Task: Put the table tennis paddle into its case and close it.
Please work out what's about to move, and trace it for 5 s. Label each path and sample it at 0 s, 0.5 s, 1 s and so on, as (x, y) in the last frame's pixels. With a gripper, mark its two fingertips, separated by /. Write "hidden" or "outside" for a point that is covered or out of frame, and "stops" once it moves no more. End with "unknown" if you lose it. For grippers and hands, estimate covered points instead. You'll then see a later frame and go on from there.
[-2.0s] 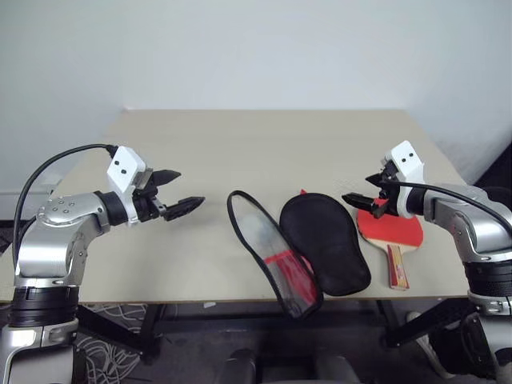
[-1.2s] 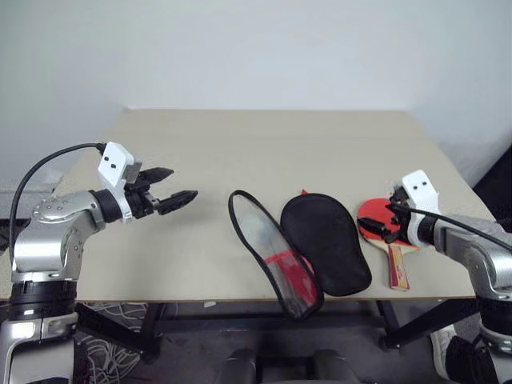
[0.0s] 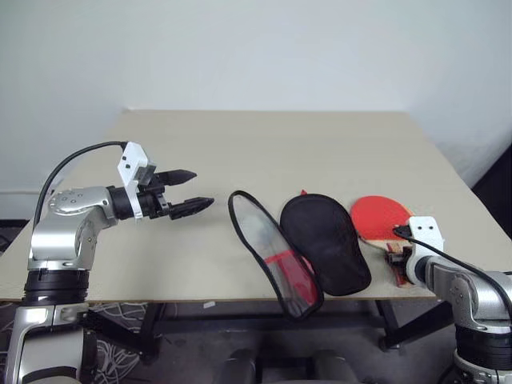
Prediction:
red table tennis paddle: (386, 233) (380, 188) (326, 228) (322, 232) (322, 232) (322, 232) (323, 232) (324, 232) (326, 232) (327, 232) (323, 238)
red and black paddle case: (299, 250) (296, 251) (297, 251) (298, 251) (299, 250) (325, 237) (325, 241) (326, 242) (328, 243) (328, 243) (325, 249)
left gripper: (198, 174)/(214, 200) (194, 176)/(213, 201) (197, 177)/(214, 202) (200, 177)/(217, 202) (223, 204)/(230, 222) (323, 189)/(327, 192) (324, 221)/(329, 225) (326, 257)/(331, 261) (330, 282)/(336, 286) (330, 280)/(335, 284) (313, 282)/(317, 287)
right gripper: (395, 250)/(385, 254) (388, 213)/(377, 217) (344, 251)/(334, 257) (341, 252)/(330, 258) (372, 187)/(344, 202) (382, 154)/(351, 169) (382, 147)/(351, 161) (368, 145)/(338, 161) (353, 146)/(324, 162) (351, 148)/(322, 164) (347, 146)/(319, 163)

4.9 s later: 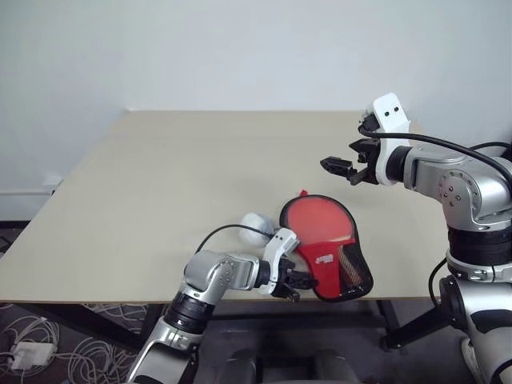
red table tennis paddle: (324, 234) (320, 252) (317, 258) (313, 260) stops
red and black paddle case: (326, 246) (322, 264) (319, 272) (316, 275) stops
left gripper: (315, 278)/(318, 282) (306, 298)/(310, 303) (301, 306)/(305, 311) (297, 307)/(301, 314) (274, 303)/(288, 322) (311, 255)/(329, 285) (323, 257)/(331, 271) (326, 269)/(329, 274) stops
right gripper: (348, 146)/(320, 162) (342, 150)/(314, 166) (335, 153)/(308, 171) (330, 156)/(304, 174) (328, 156)/(303, 174) (313, 146)/(290, 165) (303, 144)/(281, 165) (284, 158)/(267, 180) (258, 192)/(248, 215) (250, 211)/(242, 235) (250, 224)/(246, 234)

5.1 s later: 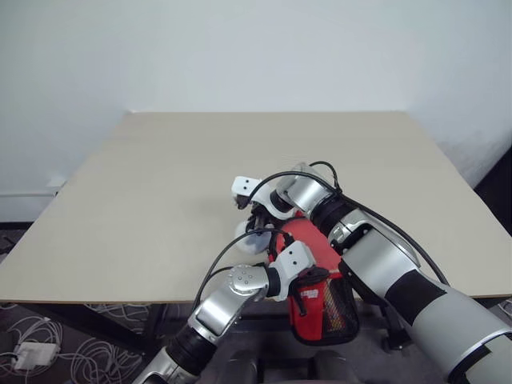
red table tennis paddle: (312, 262) (314, 261) (317, 260) (320, 260) (323, 261) (327, 261) (332, 263) stops
red and black paddle case: (314, 278) (315, 276) (317, 275) (319, 274) (322, 274) (324, 275) stops
blue and white plush zipper charm: (253, 237) (270, 219) (287, 201) (308, 190) (329, 193) (347, 199) (365, 205) (371, 208) (370, 209) (379, 219) (378, 226)
right gripper: (250, 226)/(247, 234) (266, 213)/(264, 221) (282, 200)/(280, 208) (302, 191)/(300, 199) (326, 192)/(324, 200) (346, 195)/(345, 203) (366, 197)/(365, 204) (372, 195)/(372, 201) (364, 193)/(363, 198) (392, 197)/(382, 212) (381, 210)/(375, 232)

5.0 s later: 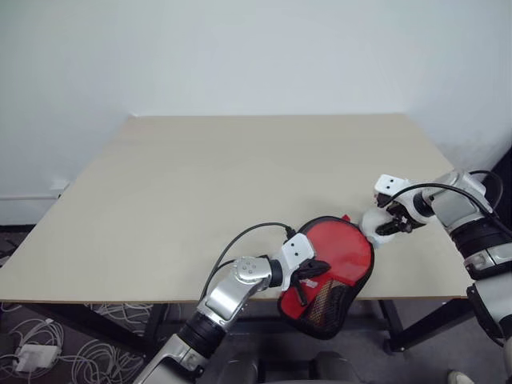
red table tennis paddle: (332, 263) (332, 263) (332, 263) (336, 264) (342, 266) (345, 267) (345, 268) (346, 269) stops
red and black paddle case: (327, 276) (327, 276) (327, 276) (331, 277) (337, 279) (339, 280) (340, 281) (340, 281) stops
blue and white plush zipper charm: (378, 226) (378, 224) (378, 224) (384, 228) (396, 237) (412, 252) (424, 279) (418, 309) (408, 339) (399, 348) (390, 342)
left gripper: (328, 264)/(331, 267) (326, 258)/(329, 261) (320, 241)/(323, 244) (327, 242)/(330, 245) (334, 244)/(337, 247) (337, 246)/(340, 249) (337, 246)/(340, 249) (337, 247)/(340, 250) stops
right gripper: (381, 210)/(375, 232) (383, 214)/(379, 226) (383, 215)/(381, 223) (389, 220)/(386, 228) (402, 229)/(399, 237) (421, 246)/(417, 254) (434, 274)/(430, 281) (431, 301)/(427, 311) (421, 327)/(417, 342) (413, 338)/(410, 352) (402, 334)/(409, 359)

